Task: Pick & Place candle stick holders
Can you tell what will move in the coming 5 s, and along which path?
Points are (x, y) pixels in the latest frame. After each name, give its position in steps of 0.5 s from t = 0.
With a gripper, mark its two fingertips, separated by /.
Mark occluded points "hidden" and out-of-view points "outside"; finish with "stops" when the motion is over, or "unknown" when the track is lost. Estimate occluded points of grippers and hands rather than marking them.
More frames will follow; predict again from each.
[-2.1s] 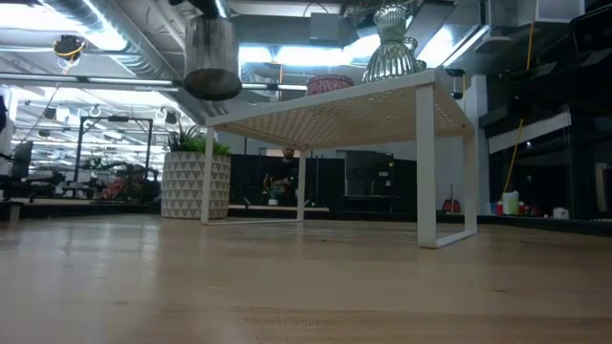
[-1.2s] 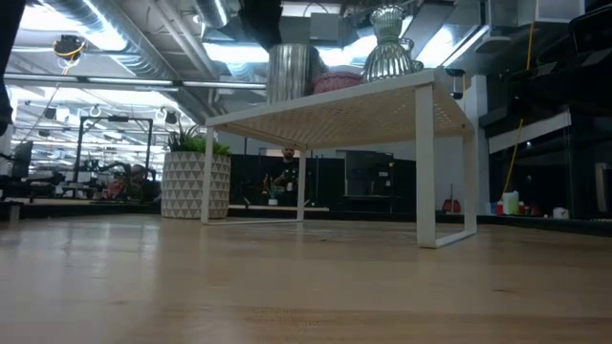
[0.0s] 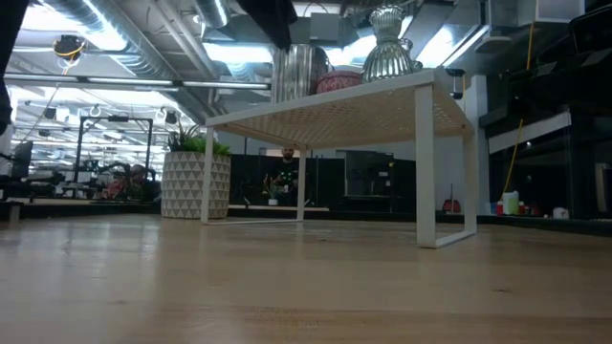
silver ribbed candle holder: (300, 76) (295, 82) (291, 88) (294, 90) (298, 91) stops
robot's left gripper: (288, 56)/(281, 47) (276, 65)/(275, 65) (285, 70)/(285, 69) (299, 75)/(299, 75) (305, 71)/(305, 70) (305, 57)/(304, 53) (226, 30)/(225, 21) outside outside outside outside

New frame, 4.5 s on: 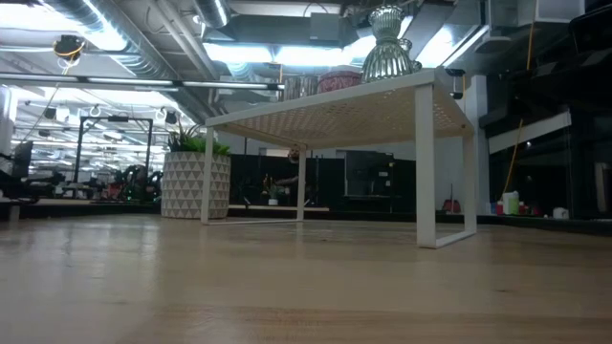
glass candle jar with orange label: hidden hidden hidden hidden hidden hidden hidden hidden (74, 192) (83, 193) (99, 194)
robot's left gripper: outside outside outside outside outside outside outside outside outside (145, 78)/(145, 78) (240, 160)/(233, 166)

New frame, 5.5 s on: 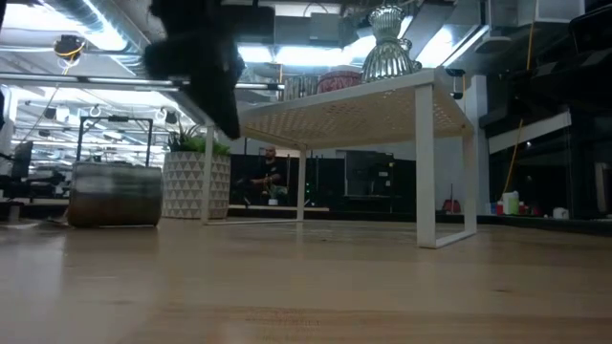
robot's left gripper: (237, 139)/(237, 139) (176, 127)/(180, 129) (138, 117)/(147, 128) (111, 115)/(128, 129) (127, 123)/(140, 136) (121, 136)/(134, 152) (97, 148)/(106, 168) (96, 142)/(105, 161) (108, 163)/(115, 176) (106, 153)/(120, 172) (105, 157)/(120, 174)

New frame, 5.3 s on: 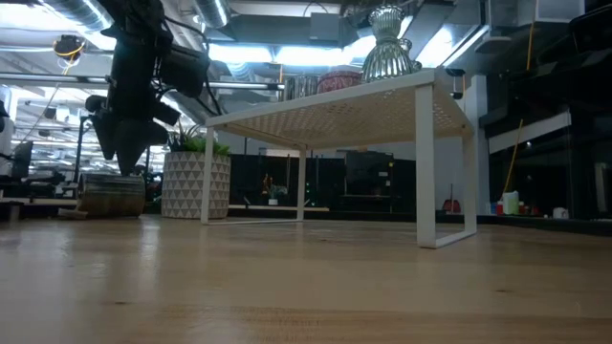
glass candle jar with orange label: (111, 196) (114, 196) (118, 196) (124, 196) (129, 196) (133, 193) (132, 179) (107, 168) (56, 170) (0, 176) hidden
robot's left gripper: (107, 162)/(123, 177) (100, 170)/(114, 185) (90, 189)/(106, 202) (92, 201)/(105, 216) (92, 204)/(123, 220) (109, 204)/(145, 218) (114, 185)/(150, 196) (90, 178)/(136, 185) (24, 194)/(92, 195) outside outside

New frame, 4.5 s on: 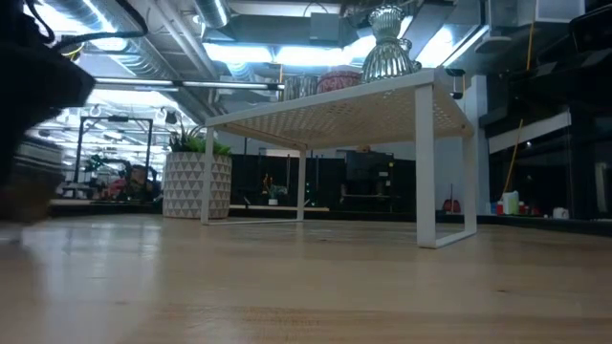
robot's left gripper: outside outside outside outside outside outside outside outside (69, 122)/(86, 97) (99, 66)/outside (32, 17)/outside

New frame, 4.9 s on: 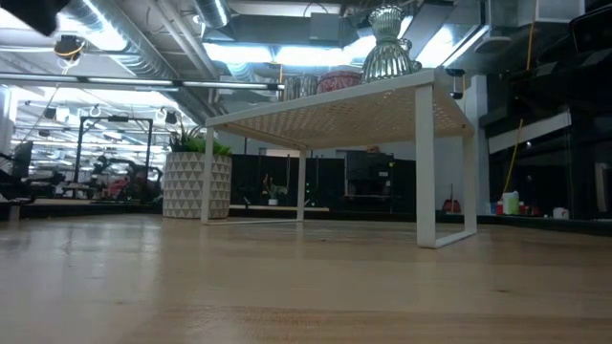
glass candle jar with orange label: hidden hidden hidden hidden hidden hidden hidden (26, 180) (98, 182) (117, 168) (137, 154)
robot's left gripper: (57, 22)/outside outside outside outside outside outside outside (90, 116)/(32, 107) (111, 88)/(59, 61) (104, 148)/(72, 146) (119, 152)/(118, 152)

